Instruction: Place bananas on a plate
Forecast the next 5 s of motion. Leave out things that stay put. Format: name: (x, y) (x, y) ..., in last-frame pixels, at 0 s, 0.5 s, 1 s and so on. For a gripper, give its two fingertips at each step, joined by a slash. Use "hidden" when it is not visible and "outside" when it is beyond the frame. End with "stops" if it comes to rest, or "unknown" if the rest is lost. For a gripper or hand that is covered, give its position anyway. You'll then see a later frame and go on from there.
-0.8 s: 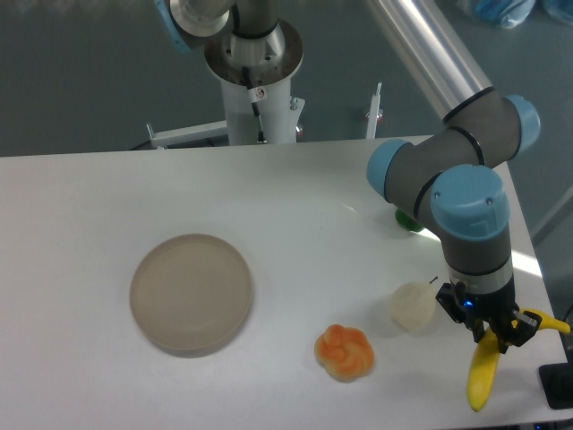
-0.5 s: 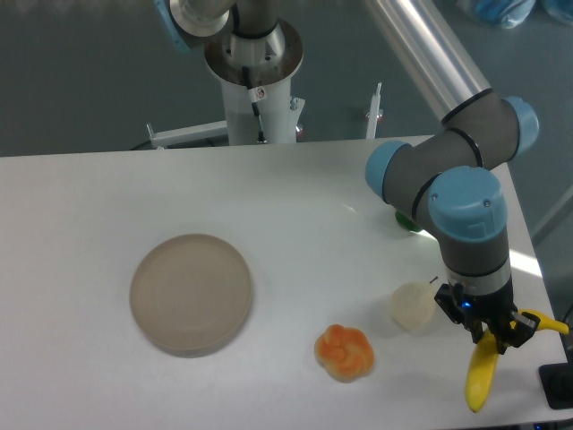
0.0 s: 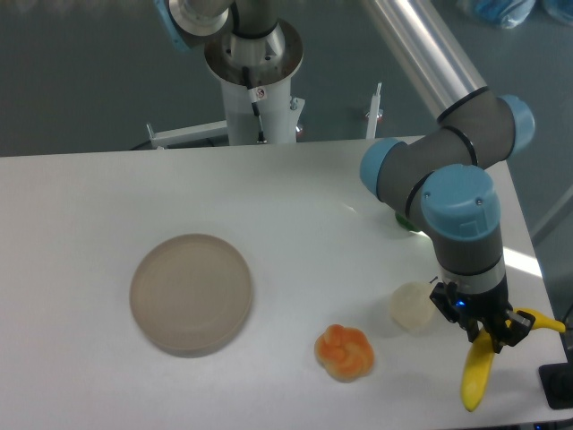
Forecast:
yellow banana: (489, 347) (449, 345) (381, 299) (292, 276) (218, 267) (207, 267) (197, 270) (190, 277) (189, 280) stops
gripper: (504, 348)/(481, 338) (461, 356)/(437, 349) (396, 299)/(374, 295) (299, 275)/(279, 272) (221, 270)/(202, 268) (209, 263)/(191, 260) (204, 272)/(186, 268) (195, 279)/(178, 275) (195, 282)/(178, 278) stops

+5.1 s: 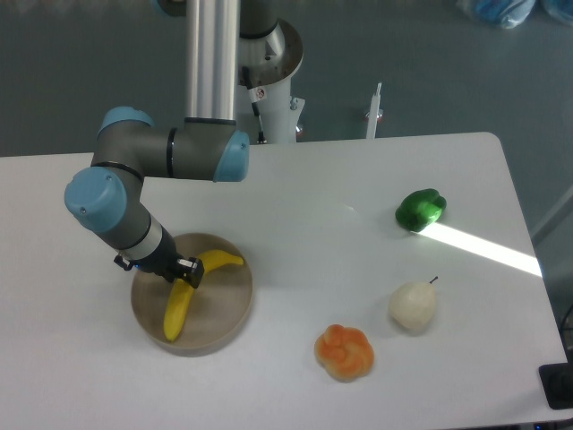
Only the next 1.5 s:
gripper: (197, 283)/(173, 277) (208, 277)/(166, 268) (277, 275)/(228, 272) (353, 264)/(305, 250)

